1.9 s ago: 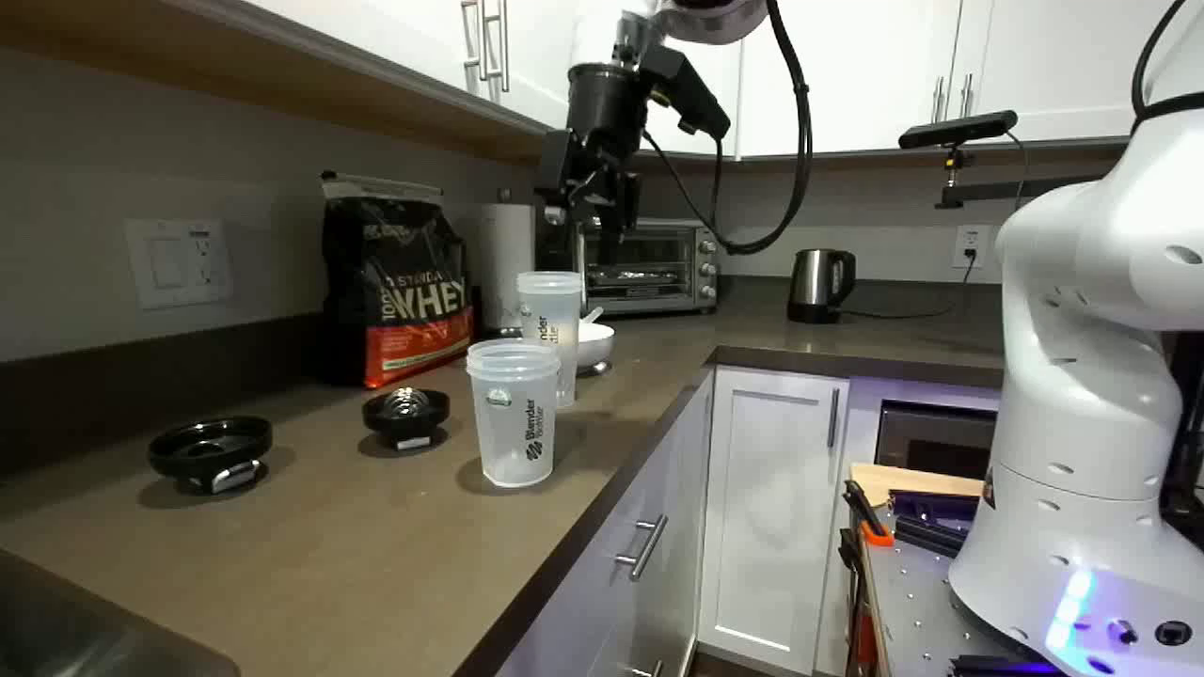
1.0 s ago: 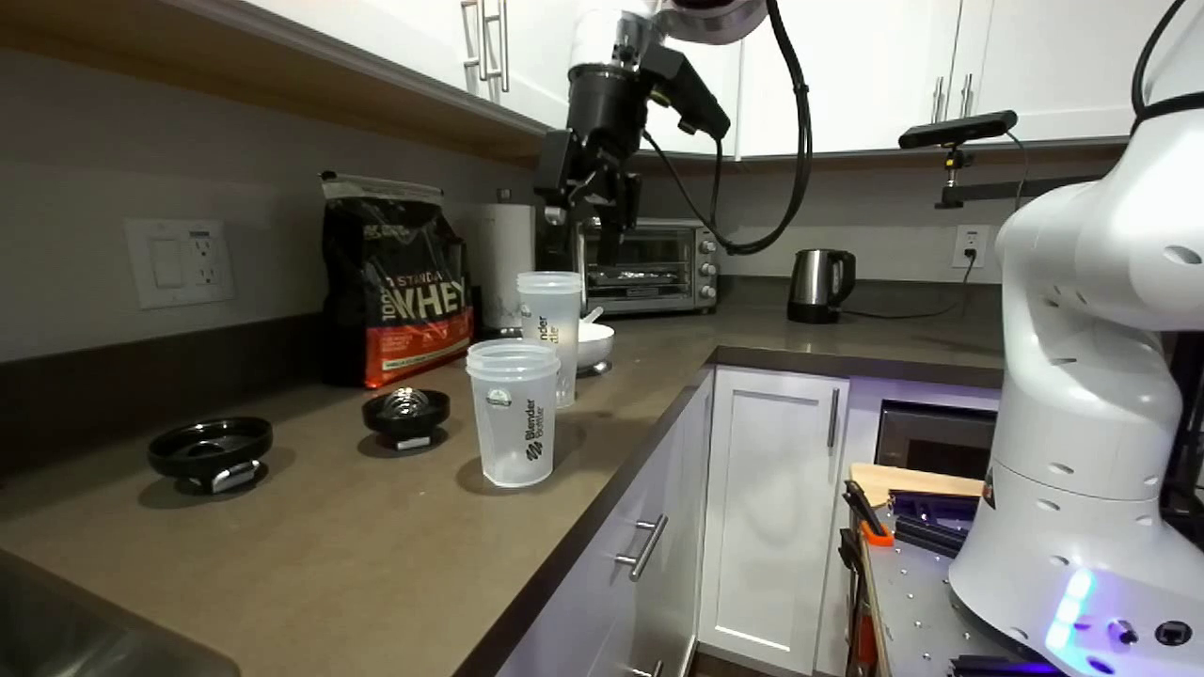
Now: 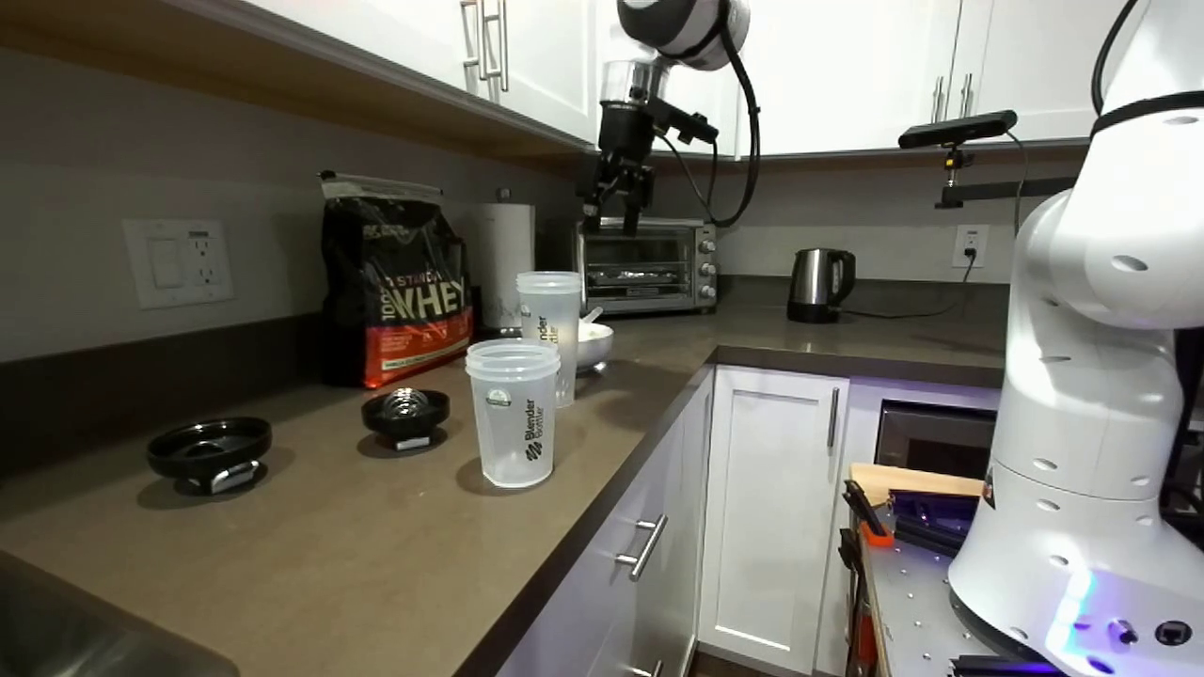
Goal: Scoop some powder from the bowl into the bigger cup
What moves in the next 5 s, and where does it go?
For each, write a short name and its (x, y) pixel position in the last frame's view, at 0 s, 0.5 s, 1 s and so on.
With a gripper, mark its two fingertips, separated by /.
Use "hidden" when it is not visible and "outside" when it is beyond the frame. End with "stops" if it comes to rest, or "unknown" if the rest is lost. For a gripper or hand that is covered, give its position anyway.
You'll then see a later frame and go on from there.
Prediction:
gripper: (628, 238)/(593, 236) (631, 248)/(605, 259) (628, 249)/(604, 261) (626, 254)/(605, 267) (616, 271)/(604, 287) (614, 295)/(608, 312) (608, 310)/(605, 319) (603, 309)/(600, 320) (599, 315)/(597, 319) stops

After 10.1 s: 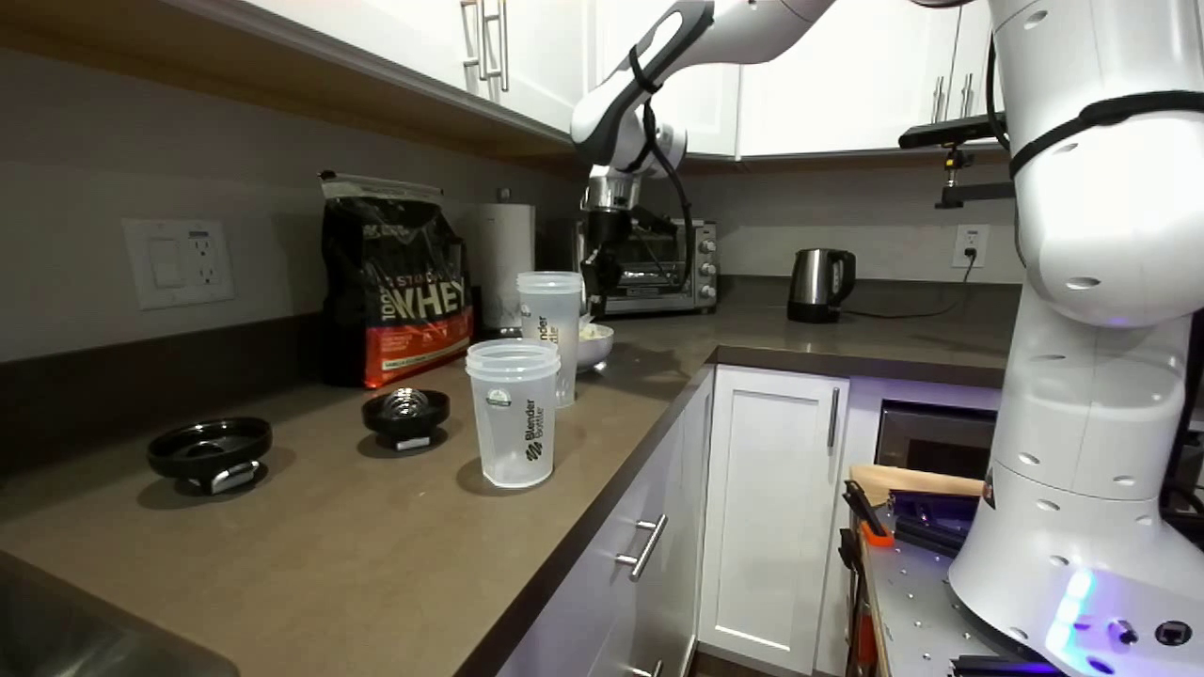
white plastic scoop: (574, 327) (574, 321) (572, 313) (574, 302) (580, 281) (582, 258) (578, 237) (574, 224) stops
gripper: (598, 318)/(597, 318) (600, 314)/(599, 314) (596, 305)/(595, 305) (598, 292)/(598, 292) (607, 266)/(606, 266) (613, 245)/(612, 245) (608, 225)/(608, 225) (604, 210)/(603, 210) stops

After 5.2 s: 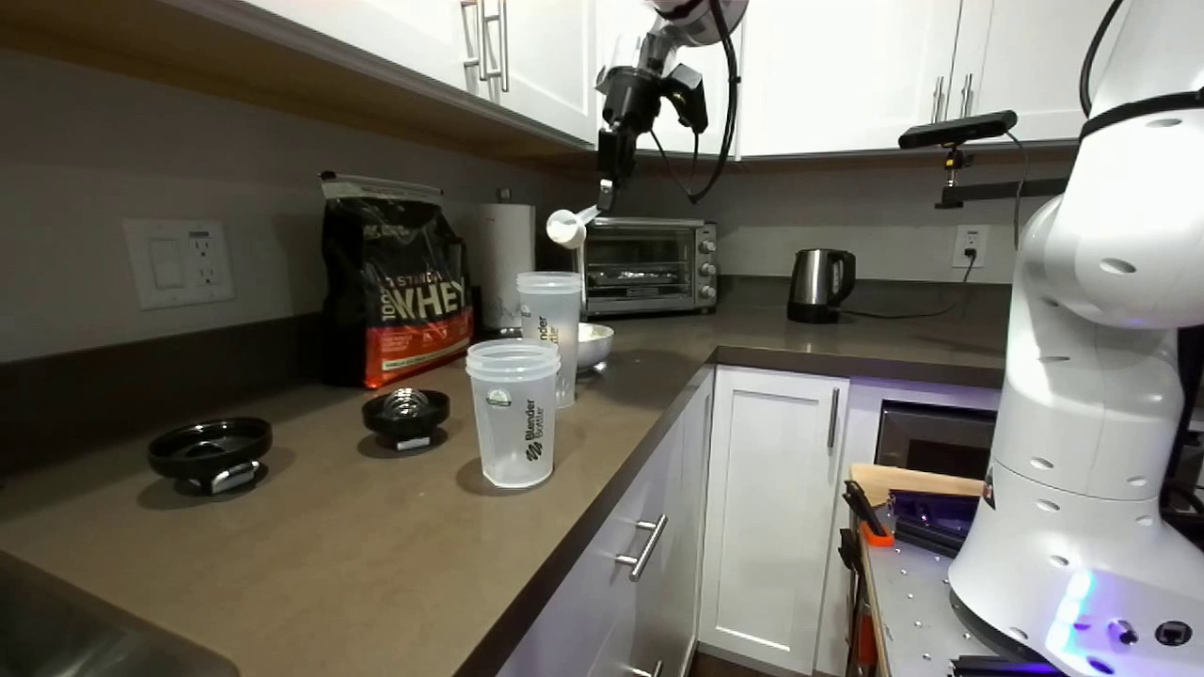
white plastic scoop: (570, 226) (569, 231) (567, 236) (566, 241) (559, 249) (553, 253) (549, 251) (548, 248) stops
gripper: (605, 214)/(604, 213) (609, 226)/(609, 225) (612, 231)/(612, 231) (602, 227)/(602, 226) (594, 234)/(594, 234) (586, 240)/(586, 240) (583, 238)/(582, 238) stops

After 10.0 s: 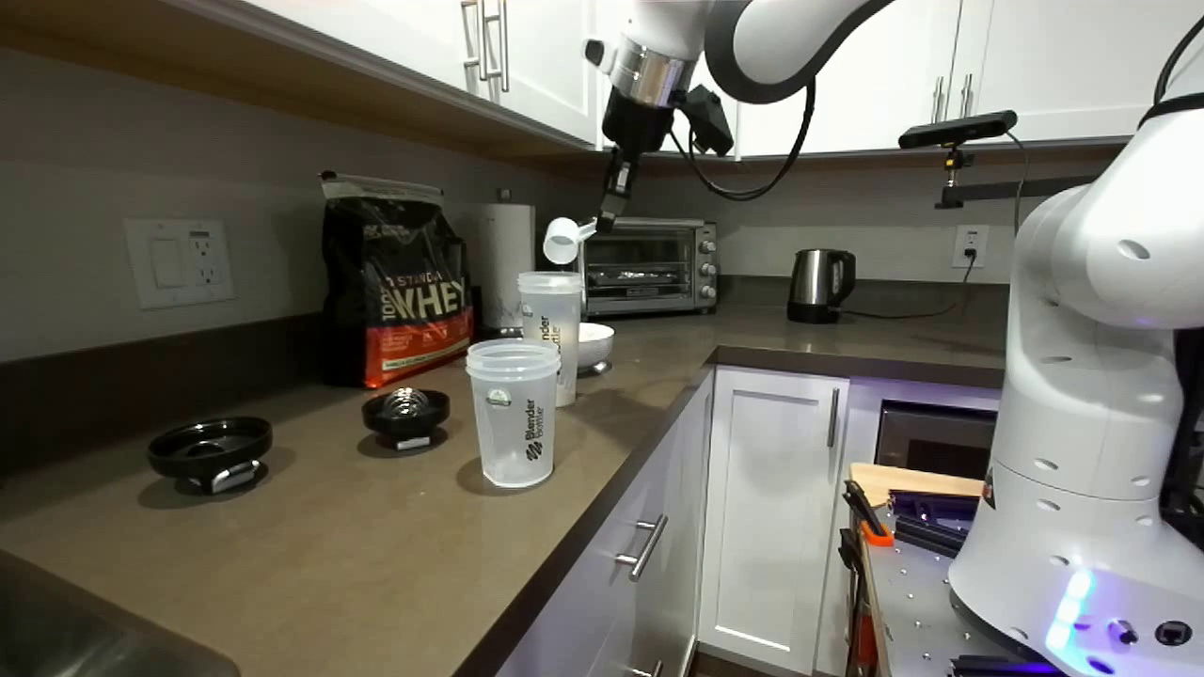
white plastic scoop: (566, 239) (566, 239) (569, 242) (571, 249) (568, 242) (566, 240) (567, 258) (574, 277) (580, 294) (583, 305) (581, 310)
gripper: (602, 229)/(602, 230) (603, 230)/(603, 231) (605, 232)/(605, 234) (609, 242)/(609, 243) (604, 231)/(603, 232) (601, 233)/(600, 233) (597, 249)/(597, 250) (602, 267)/(602, 268) (611, 285)/(610, 286) (611, 296)/(611, 297) (607, 300)/(606, 301)

